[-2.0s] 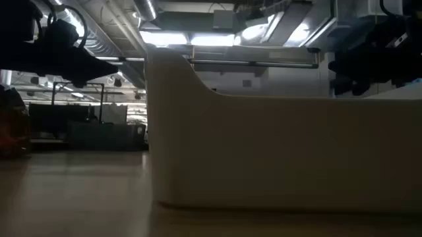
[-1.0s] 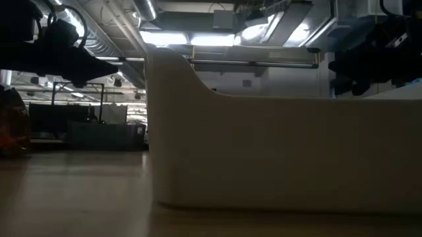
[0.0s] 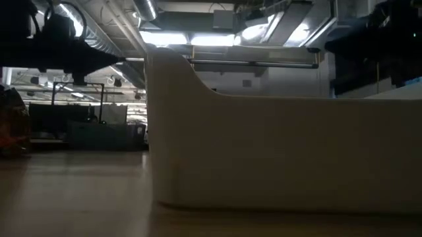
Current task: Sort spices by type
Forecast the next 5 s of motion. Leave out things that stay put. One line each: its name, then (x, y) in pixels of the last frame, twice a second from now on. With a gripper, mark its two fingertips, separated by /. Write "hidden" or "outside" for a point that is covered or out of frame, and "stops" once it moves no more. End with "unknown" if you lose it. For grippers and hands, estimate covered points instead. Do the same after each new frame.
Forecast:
robot's left gripper: (117, 59)/(117, 59) (116, 47)/(116, 47) (116, 47)/(116, 47) (116, 47)/(116, 47) (116, 46)/(116, 46) (116, 47)/(116, 47) (116, 47)/(116, 47) (116, 47)/(116, 47) (116, 47)/(116, 47) (116, 47)/(116, 47) (117, 56)/(117, 56)
robot's right gripper: (330, 40)/(329, 40) (340, 25)/(339, 25) (357, 42)/(357, 42) outside outside outside outside outside outside (388, 86)/(378, 87) (303, 64)/(303, 66)

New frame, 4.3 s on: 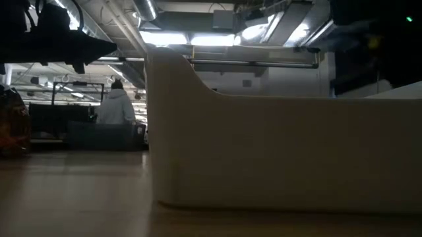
robot's left gripper: (116, 47)/(116, 47) (117, 53)/(117, 53) (117, 57)/(117, 56) (118, 59)/(118, 59) (118, 59)/(118, 58) (118, 59)/(118, 58) (118, 58)/(118, 58) (118, 59)/(118, 59) (117, 55)/(117, 55) (116, 50)/(116, 40) (129, 20)/(127, 3)
robot's right gripper: outside/(417, 103) (326, 67)/(324, 69) (280, 70)/(280, 70) (250, 78)/(250, 77) (252, 101)/(251, 98) (252, 117)/(250, 114) (249, 118)/(248, 115) (249, 110)/(248, 108) (252, 73)/(253, 75) (265, 55)/(266, 59) (280, 42)/(280, 51)

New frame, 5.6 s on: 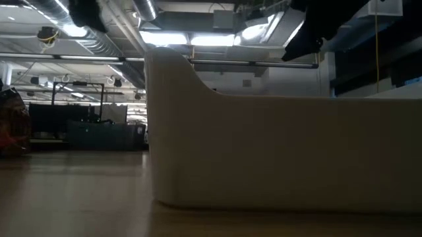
labelled spice jar: hidden hidden hidden hidden hidden hidden hidden hidden hidden (34, 96) (133, 70)
robot's left gripper: (103, 34)/(96, 14) (37, 53)/(26, 34) outside outside outside outside outside outside outside (32, 73)/(18, 61) (133, 63)/(131, 49)
robot's right gripper: (289, 45)/(286, 55) (284, 41)/(281, 50) (284, 41)/(281, 50) (285, 42)/(282, 51) (285, 42)/(281, 51) (284, 42)/(281, 50) (285, 42)/(281, 50) (285, 42)/(281, 50) (285, 42)/(281, 50) (284, 42)/(281, 51) (269, 50)/(267, 57)

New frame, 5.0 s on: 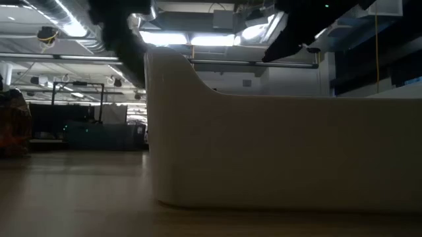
labelled spice jar: (140, 68) (196, 61) (210, 57) (212, 54) (209, 68) (212, 92) hidden hidden hidden hidden hidden
robot's left gripper: (138, 62)/(137, 50) (186, 59)/(186, 52) (201, 48)/(202, 41) (211, 34)/(214, 26) (209, 61)/(214, 57) (218, 97)/(224, 97) (220, 112)/(226, 112) (221, 118)/(228, 119) (217, 117)/(224, 117) (192, 69)/(197, 64) (160, 39)/(161, 29)
robot's right gripper: (266, 49)/(264, 56) (236, 38)/(236, 43) (232, 50)/(232, 50) (230, 51)/(231, 51) (255, 55)/(255, 55) (267, 65)/(267, 65) (267, 65)/(267, 65) (267, 64)/(267, 65) (269, 71)/(269, 71) stops

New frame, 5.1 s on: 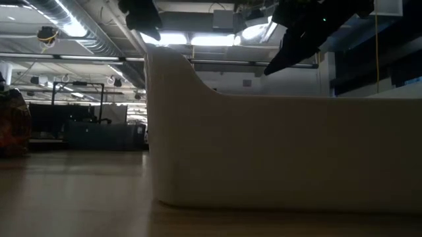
dark labelled spice jar: hidden hidden hidden hidden hidden hidden hidden hidden hidden (38, 120) (82, 86)
robot's left gripper: (161, 39)/(162, 29) (155, 44)/(150, 26) (114, 59)/(109, 45) (58, 76)/(45, 70) (28, 88)/(4, 79) (5, 103)/outside (2, 109)/outside (7, 110)/outside (19, 110)/(5, 114) (37, 101)/(25, 105) (81, 75)/(76, 78)

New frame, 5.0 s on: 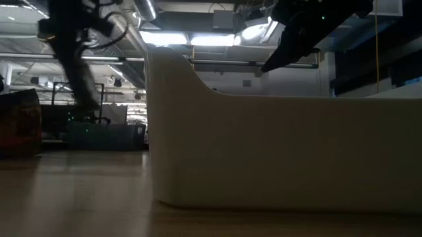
dark labelled spice jar: (82, 86) (135, 74) (193, 68) (212, 58) (209, 65) (200, 87) hidden hidden hidden hidden hidden
robot's left gripper: (81, 75)/(76, 78) (140, 71)/(139, 70) (186, 69)/(188, 67) (204, 51)/(207, 45) (209, 47)/(213, 42) (198, 86)/(204, 85) (203, 115)/(209, 116) (201, 121)/(208, 121) (200, 120)/(210, 120) (194, 85)/(203, 82) (192, 67)/(198, 60)
robot's right gripper: (265, 66)/(265, 67) (251, 47)/(251, 47) (238, 36)/(238, 36) (231, 59)/(231, 59) (238, 66)/(238, 66) (258, 61)/(258, 61) (260, 63)/(260, 63) (260, 63)/(260, 63) (260, 63)/(260, 63) (257, 58)/(257, 58) (301, 5)/(294, 29)

